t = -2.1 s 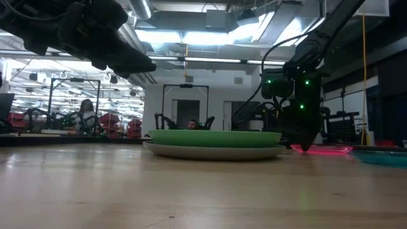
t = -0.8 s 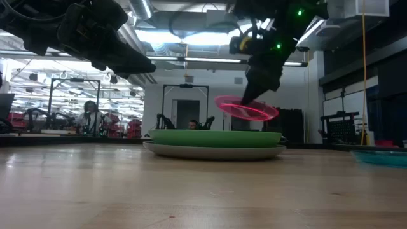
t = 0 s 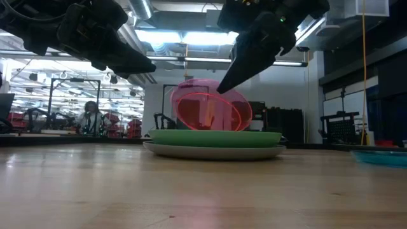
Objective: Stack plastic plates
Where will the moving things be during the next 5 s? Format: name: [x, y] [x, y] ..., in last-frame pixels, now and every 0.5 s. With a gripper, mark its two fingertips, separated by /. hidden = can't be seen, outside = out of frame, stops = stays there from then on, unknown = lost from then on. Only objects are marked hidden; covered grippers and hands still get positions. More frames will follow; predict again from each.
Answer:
translucent pink plate: [211, 107] [214, 118] [213, 123] hidden hidden hidden hidden hidden hidden hidden hidden
robot's right gripper: [217, 91]/[217, 91] [218, 110]/[218, 110] [218, 111]/[218, 110] [221, 99]/[220, 98] [225, 98]/[229, 97] [230, 115]/[236, 115] [230, 135]/[236, 137] [228, 134]/[233, 136] [224, 137]/[230, 139] [224, 142]/[228, 143] [225, 142]/[225, 142]

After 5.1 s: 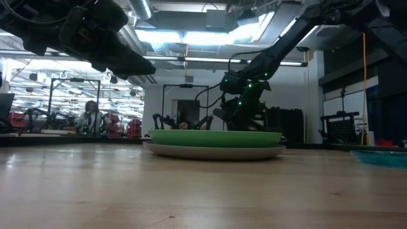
translucent green plate: hidden [212, 122] [220, 104] [220, 102] [216, 110] [218, 121] hidden hidden hidden hidden hidden
robot's right gripper: [225, 140]/[225, 140] [226, 108]/[226, 108] [233, 88]/[233, 88] [225, 85]/[225, 85] [222, 97]/[222, 97] [222, 108]/[222, 108] [239, 96]/[240, 99] [286, 93]/[285, 97] [303, 116]/[303, 119] [308, 113]/[311, 117] [299, 86]/[303, 93]

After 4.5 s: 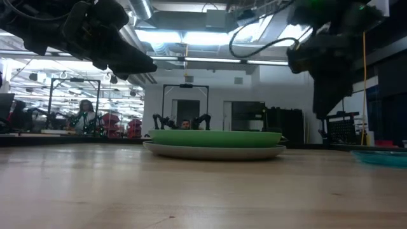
translucent teal plate: [392, 158] [392, 158] [392, 158] [393, 158] [394, 158] [346, 130] [270, 104] [220, 100] [214, 113] [217, 123] hidden
robot's right gripper: [308, 113]/[311, 117] [299, 86]/[303, 93] [340, 136]/[345, 132] [355, 155]/[360, 147] [362, 162]/[364, 158] [340, 140]/[340, 140] [266, 92]/[266, 92] [222, 86]/[222, 86] [221, 110]/[221, 110] [223, 115]/[223, 115] [236, 113]/[234, 111]

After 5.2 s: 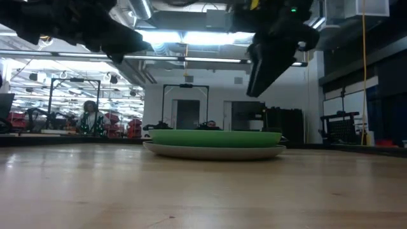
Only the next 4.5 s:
robot's left gripper: [149, 47]/[144, 42] [129, 45]/[128, 43] [114, 54]/[114, 54] [105, 55]/[105, 55] [102, 54]/[102, 54] stops
robot's right gripper: [248, 98]/[245, 97] [272, 67]/[270, 70] [299, 55]/[299, 56] [316, 55]/[316, 55] [327, 54]/[327, 55] [330, 54]/[330, 54] stops

